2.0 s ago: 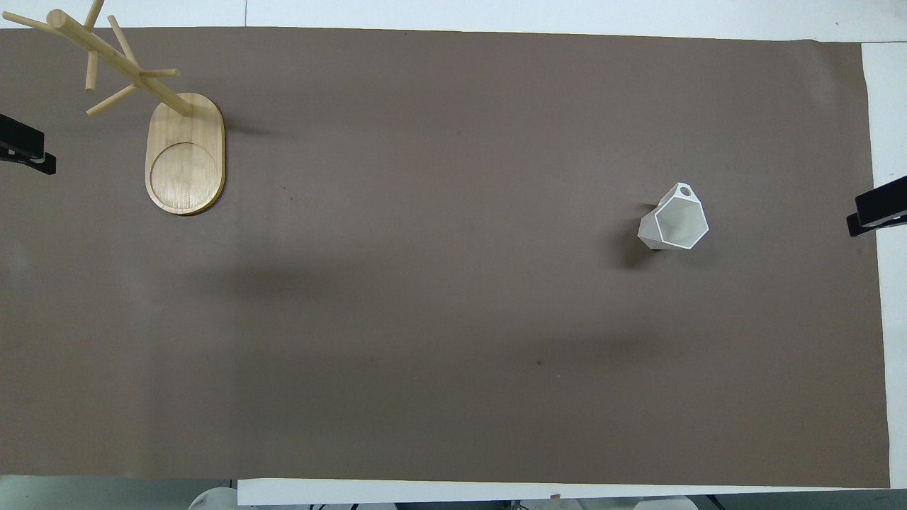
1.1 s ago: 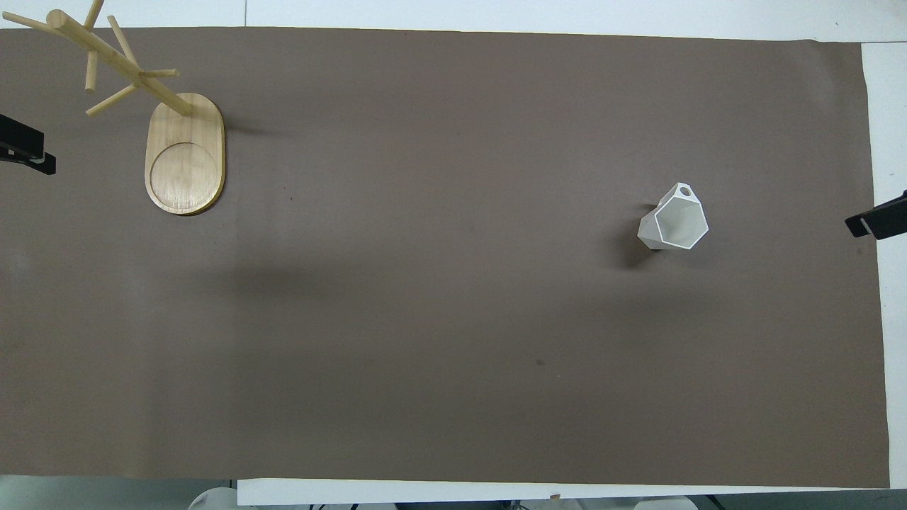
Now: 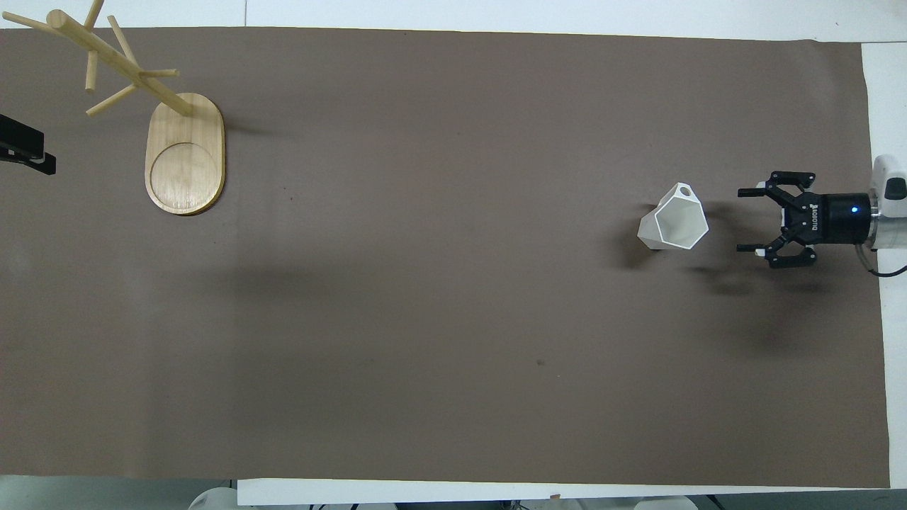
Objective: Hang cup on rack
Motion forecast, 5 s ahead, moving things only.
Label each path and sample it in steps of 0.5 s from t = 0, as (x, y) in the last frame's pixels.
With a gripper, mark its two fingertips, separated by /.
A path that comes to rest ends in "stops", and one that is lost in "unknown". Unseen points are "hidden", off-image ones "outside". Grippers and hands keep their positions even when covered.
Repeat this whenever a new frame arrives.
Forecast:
white hexagonal cup: (675, 220) (675, 220) (675, 220) (672, 220) (664, 217) (638, 205) (504, 164) (382, 188) (355, 199) stops
robot's left gripper: (43, 164)/outside (43, 164)/outside (43, 164)/outside (43, 164)/outside (43, 164)/outside (43, 164)/outside (43, 164)/outside (43, 163)/outside (142, 160)/(69, 164) (299, 183)/(230, 190) (325, 195)/(262, 202)
robot's right gripper: (738, 194)/(737, 244) (692, 207)/(688, 255) (675, 205)/(668, 252) (666, 201)/(659, 249) (647, 203)/(642, 252) (626, 198)/(623, 238) (492, 157)/(482, 202) (388, 179)/(372, 228) (355, 193)/(337, 243) (360, 188)/(342, 237) (361, 188)/(343, 237)

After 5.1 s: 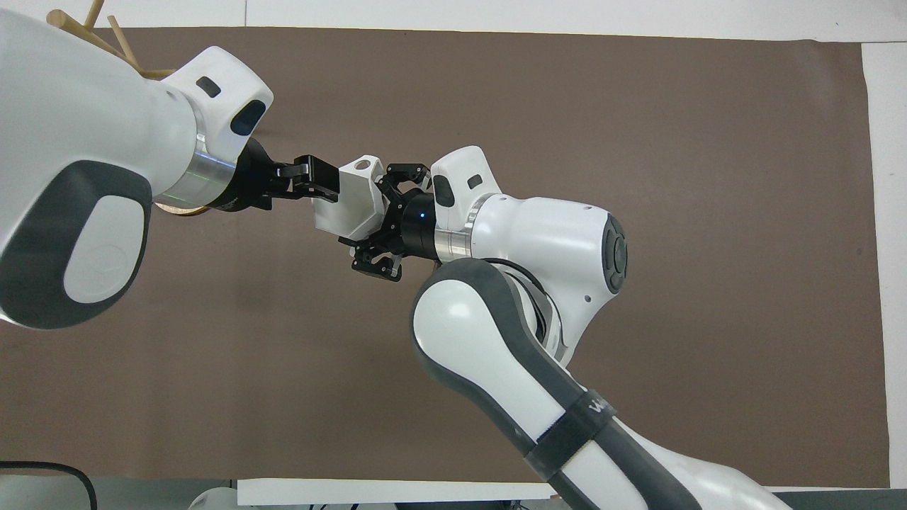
white hexagonal cup: (350, 201) (349, 204) (341, 180) (286, 118) (225, 78) (205, 75) (206, 84) (203, 92) (199, 96) (192, 91) (183, 81)
robot's left gripper: (332, 193)/(272, 201) (335, 217)/(320, 220) (324, 211)/(321, 211) (248, 127)/(246, 129) (195, 95)/(194, 97) (183, 98)/(182, 100) (189, 108)/(187, 111) (191, 119)/(190, 122) (185, 118)/(184, 120) (180, 120)/(180, 122) (178, 108)/(170, 135)
robot's right gripper: (361, 188)/(343, 237) (357, 191)/(339, 241) (370, 182)/(347, 242) (511, 160)/(495, 214) (727, 157)/(712, 210) (881, 162)/(825, 204) outside/(854, 224) outside/(852, 235) outside/(844, 242) outside/(837, 246) outside/(833, 246)

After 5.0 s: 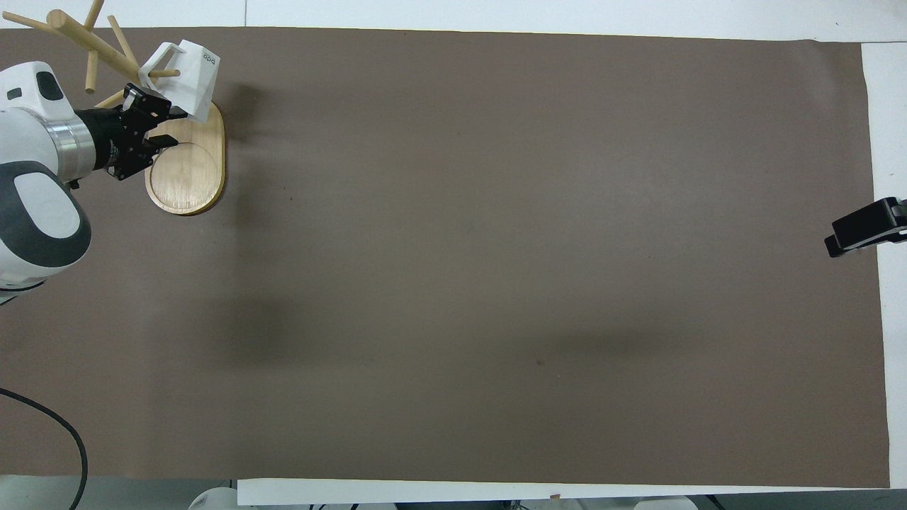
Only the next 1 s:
robot's left gripper: (178, 108)/(170, 135) (198, 113)/(176, 158) (153, 133)/(101, 168)

